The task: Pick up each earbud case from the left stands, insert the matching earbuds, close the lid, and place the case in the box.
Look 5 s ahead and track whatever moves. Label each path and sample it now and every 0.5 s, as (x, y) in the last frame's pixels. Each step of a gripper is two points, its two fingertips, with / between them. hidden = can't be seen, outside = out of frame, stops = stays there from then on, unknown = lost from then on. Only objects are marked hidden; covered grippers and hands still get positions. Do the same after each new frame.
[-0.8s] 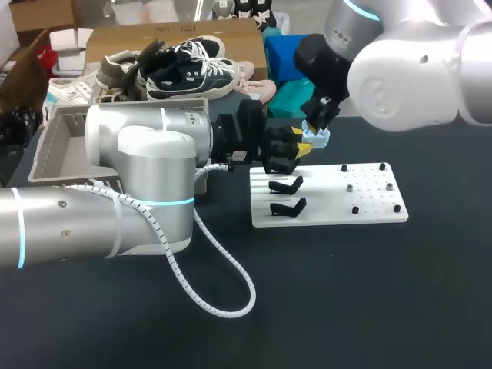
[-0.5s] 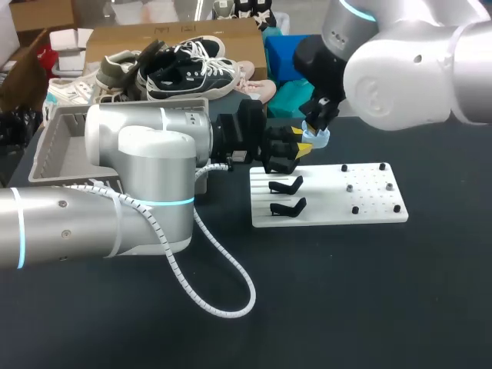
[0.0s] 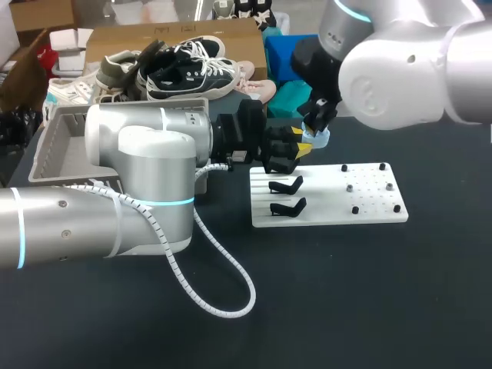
robot's right gripper: (313, 132)/(318, 129) (313, 133)/(319, 129) (312, 132)/(319, 128) (315, 125)/(324, 119) (334, 134)/(334, 134) (328, 139)/(328, 139) (317, 135)/(317, 135) (321, 113)/(321, 113) (317, 105)/(317, 105) (317, 115)/(317, 115) (320, 120)/(320, 120)

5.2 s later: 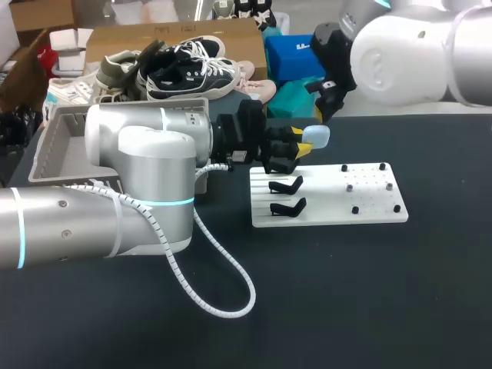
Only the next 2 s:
light blue earbud case: (316, 137) (279, 129) (242, 121) (209, 121) (183, 131)
robot's left gripper: (306, 138)/(310, 147) (274, 125)/(279, 134) (228, 123)/(235, 132) (195, 120)/(203, 127) (172, 139)/(181, 144)
robot's right gripper: (323, 117)/(323, 117) (346, 122)/(364, 120) (361, 127)/(383, 126) (377, 132)/(397, 132) (383, 135)/(403, 135)

